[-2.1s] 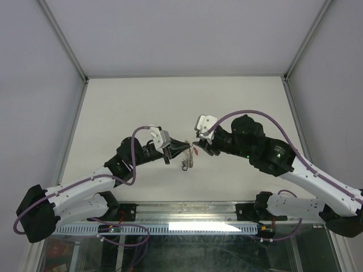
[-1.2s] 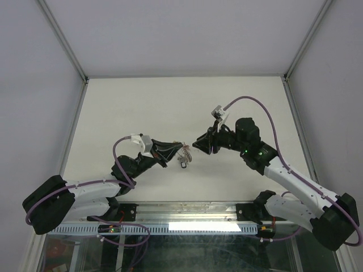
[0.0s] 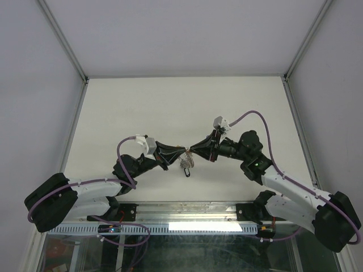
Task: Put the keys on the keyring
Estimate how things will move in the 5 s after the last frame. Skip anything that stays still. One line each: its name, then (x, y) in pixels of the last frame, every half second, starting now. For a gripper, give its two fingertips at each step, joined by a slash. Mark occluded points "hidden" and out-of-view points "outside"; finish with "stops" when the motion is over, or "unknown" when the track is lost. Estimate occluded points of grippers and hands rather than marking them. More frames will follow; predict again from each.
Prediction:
keyring with tagged keys: (187, 160) (186, 161) (186, 162) (188, 164) (190, 165) (191, 166) (191, 167) (193, 165) (197, 160) (202, 155) (205, 154)
robot's left gripper: (185, 148)/(186, 148) (186, 148)/(186, 148) (186, 148)/(186, 148) (188, 152)/(189, 152) (191, 153)/(191, 154) (192, 154)/(192, 155) (192, 154)/(193, 155) (192, 154)/(193, 155) (184, 139)/(189, 149) (184, 133)/(194, 146) (182, 131)/(194, 145)
robot's right gripper: (189, 149)/(190, 148) (187, 153)/(187, 153) (190, 156)/(191, 153) (192, 155)/(193, 150) (192, 156)/(193, 152) (192, 157)/(192, 153) (192, 159)/(192, 155) (192, 157)/(192, 157) (198, 150)/(198, 150) (205, 140)/(205, 140) (214, 146)/(214, 146)

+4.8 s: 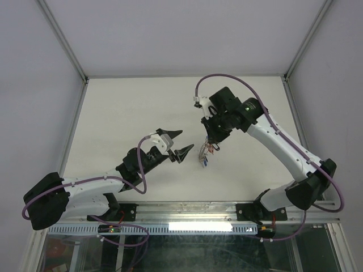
robot's left gripper: (183, 131)/(193, 144) (180, 134)/(192, 147) (185, 142)/(194, 154) (193, 145)/(199, 154) (196, 145)/(197, 146) (193, 142)/(194, 143) (189, 140)/(195, 147) (192, 142)/(199, 151) (197, 143)/(202, 152) (199, 143)/(202, 149) (199, 142)/(202, 148)
robot's right gripper: (210, 142)/(210, 142) (213, 151)/(213, 151) (204, 145)/(204, 145) (202, 144)/(202, 144) (202, 145)/(202, 145) (201, 145)/(201, 145) (203, 150)/(203, 150) (203, 151)/(203, 151) stops

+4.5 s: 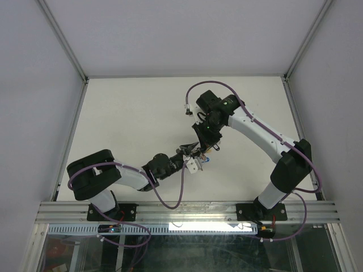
keyring with tagged keys: (202, 155) (202, 156) (202, 157) (202, 156) (200, 153) (195, 147) (189, 138) stops
robot's left gripper: (199, 143)/(202, 148) (199, 142)/(202, 148) (203, 149)/(204, 152) (203, 151)/(204, 152) (202, 151)/(202, 152) (191, 140)/(192, 141) (186, 132)/(187, 132) stops
robot's right gripper: (203, 152)/(203, 152) (204, 153)/(204, 153) (206, 155)/(206, 155) (206, 156)/(206, 156) (204, 149)/(209, 146) (206, 144)/(212, 140) (198, 142)/(202, 134) (191, 144)/(194, 135) (186, 147)/(188, 139) (186, 140)/(186, 140) (186, 140)/(186, 140)

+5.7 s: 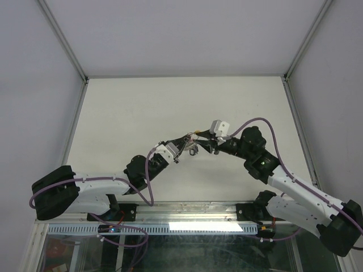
keyring with tagged keys: (192, 143) (193, 147) (193, 147) (195, 150) (192, 152) (188, 157) (194, 167) (197, 172) (197, 174) stops
robot's left gripper: (189, 136)/(190, 137) (191, 137)/(192, 138) (191, 138)/(192, 139) (194, 140)/(195, 141) (192, 143)/(193, 144) (188, 142)/(193, 149) (187, 153)/(190, 159) (189, 160)/(192, 167) (193, 164)/(194, 169) (194, 166)/(195, 172) (197, 168)/(197, 172)
robot's right gripper: (193, 139)/(195, 134) (194, 142)/(195, 137) (189, 146)/(190, 141) (189, 146)/(189, 143) (190, 145)/(190, 145) (192, 147)/(192, 147) (196, 159)/(196, 159) (200, 166)/(200, 166) (198, 165)/(198, 165) (196, 168)/(196, 168) (195, 169)/(195, 169)

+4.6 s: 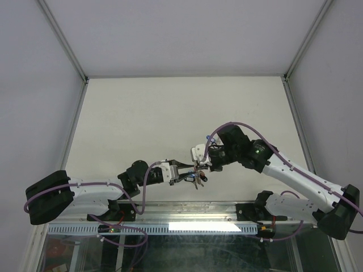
keyring with tagged keys: (197, 176) (197, 177) (197, 177) (197, 177) (196, 177) (195, 174) (194, 171) stops
robot's left gripper: (194, 167)/(196, 172) (197, 169)/(198, 172) (197, 170)/(197, 172) (197, 171)/(197, 172) (196, 168)/(197, 169) (194, 165)/(194, 165) (192, 160)/(192, 161) stops
robot's right gripper: (196, 168)/(196, 168) (195, 170)/(195, 170) (195, 170)/(195, 170) (194, 171)/(194, 171) (191, 170)/(190, 163) (198, 148)/(201, 143) (198, 150)/(203, 148) (195, 154)/(201, 152) (195, 157)/(200, 156) stops

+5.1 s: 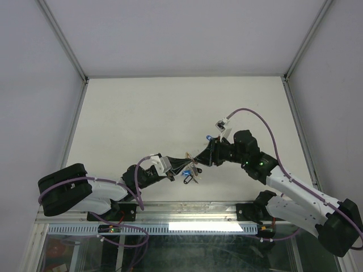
keyring with tagged keys: (192, 169) (192, 169) (190, 169) (191, 170) (191, 171) (192, 173) (192, 175) (191, 176) (190, 176) (199, 170) (195, 160)
robot's left gripper: (191, 159)/(192, 160) (191, 159)/(191, 160) (191, 159)/(192, 160) (191, 159)/(192, 160) (192, 162)/(192, 162) (192, 165)/(192, 166) (192, 167)/(192, 168) (192, 167)/(192, 168) (192, 166)/(193, 169) (190, 157)/(193, 170) (193, 150)/(199, 166)
robot's right gripper: (194, 159)/(199, 158) (194, 160)/(198, 159) (193, 161)/(198, 160) (197, 157)/(202, 153) (198, 159)/(199, 154) (197, 167)/(197, 162) (196, 168)/(195, 164) (193, 171)/(193, 167) (194, 170)/(194, 170) (202, 160)/(202, 160) (198, 150)/(198, 150)

